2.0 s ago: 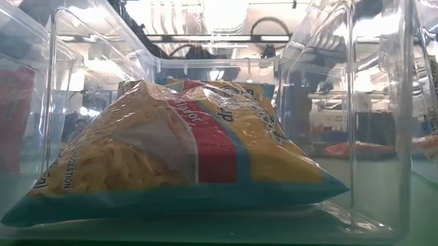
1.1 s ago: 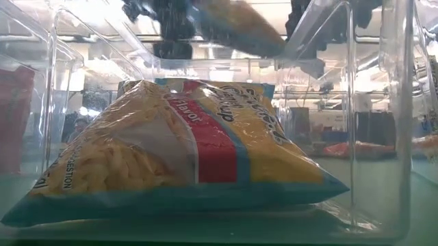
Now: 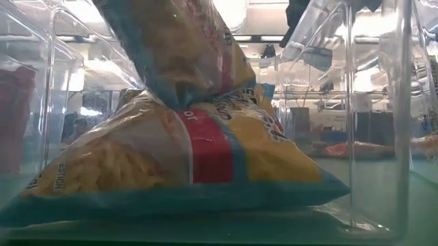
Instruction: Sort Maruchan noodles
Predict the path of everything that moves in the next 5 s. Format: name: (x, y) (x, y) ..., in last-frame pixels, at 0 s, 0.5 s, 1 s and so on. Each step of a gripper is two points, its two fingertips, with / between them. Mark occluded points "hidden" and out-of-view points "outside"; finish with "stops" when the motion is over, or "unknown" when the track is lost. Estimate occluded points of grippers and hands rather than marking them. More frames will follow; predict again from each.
red-orange ramen packet: (357, 149) (357, 149) (357, 149) (357, 149) (357, 149) (357, 149) (342, 147) (302, 137) (273, 129) hidden hidden
left gripper: outside outside outside outside (242, 23)/(219, 7) (236, 23)/(213, 11) (212, 38)/(190, 30) (198, 72)/(174, 70) (207, 106)/(180, 106) (221, 125)/(193, 125) (226, 130)/(198, 130)
right gripper: (281, 46)/(322, 61) (292, 30)/(325, 58) (305, 5)/(332, 27) (315, 61)/(345, 73) (325, 116)/(358, 118) (329, 144)/(357, 143) (321, 145)/(338, 144) (298, 131)/(310, 131) (279, 125)/(291, 127) (270, 130)/(284, 134) (266, 133)/(282, 137)

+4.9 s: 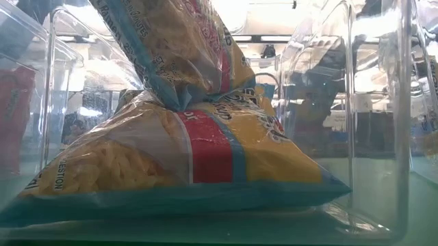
left gripper: (226, 130)/(198, 130) (226, 130)/(198, 130) (226, 130)/(198, 130) (226, 130)/(198, 130) (225, 131)/(199, 131) (224, 132)/(200, 132) (223, 133)/(201, 133) (222, 133)/(203, 133) (220, 131)/(206, 131) (219, 130)/(208, 130) (215, 93)/(205, 92)
right gripper: (267, 133)/(282, 137) (264, 133)/(281, 137) (260, 133)/(279, 137) (260, 133)/(279, 137) (260, 133)/(279, 137) (260, 133)/(279, 137) (260, 133)/(279, 137) (259, 134)/(280, 137) (256, 134)/(280, 138) (254, 135)/(280, 139) (260, 130)/(287, 134)

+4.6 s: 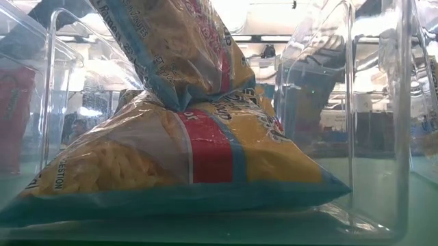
left gripper: (219, 130)/(209, 130) (214, 84)/(204, 82) (209, 38)/(198, 34) outside outside outside outside outside outside outside outside
right gripper: (253, 135)/(281, 139) (262, 129)/(289, 133) (270, 123)/(298, 126) (278, 113)/(307, 117) (281, 109)/(312, 113) (282, 109)/(312, 113) (284, 109)/(312, 113) (285, 110)/(313, 114) (285, 111)/(314, 115) (285, 112)/(314, 116) (281, 115)/(309, 118)

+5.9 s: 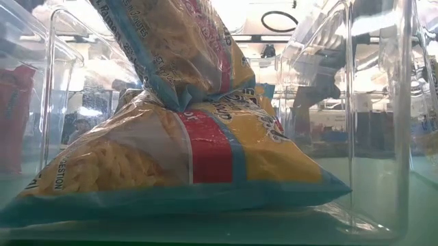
left gripper: outside outside outside outside outside (192, 75)/(164, 75) (196, 89)/(169, 89) (204, 110)/(177, 110) (212, 130)/(185, 130) (219, 133)/(192, 133) (219, 133)/(192, 133)
right gripper: (274, 120)/(299, 123) (274, 120)/(299, 123) (274, 120)/(299, 123) (272, 118)/(298, 121) (266, 110)/(292, 113) (259, 102)/(286, 104) (254, 106)/(281, 108) (252, 120)/(279, 122) (250, 133)/(277, 135) (246, 135)/(274, 138) (246, 135)/(274, 138)

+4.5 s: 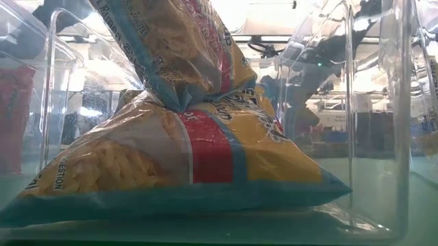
right gripper: (246, 135)/(274, 138) (246, 135)/(274, 138) (246, 137)/(270, 139) (246, 137)/(269, 139) (246, 137)/(267, 139) stops

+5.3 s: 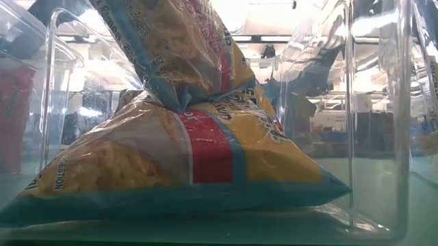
yellowish ramen packet: hidden hidden hidden hidden (265, 93) (275, 12) hidden hidden hidden hidden hidden
left gripper: (219, 133)/(192, 133) (217, 131)/(189, 131) (212, 126)/(185, 126) (201, 113)/(173, 113) (192, 103)/(164, 103) stops
right gripper: (243, 137)/(264, 139) (244, 137)/(259, 139) (246, 137)/(257, 139) (255, 118)/(265, 120) (263, 86)/(275, 87) (274, 3)/(289, 5) outside outside outside outside outside

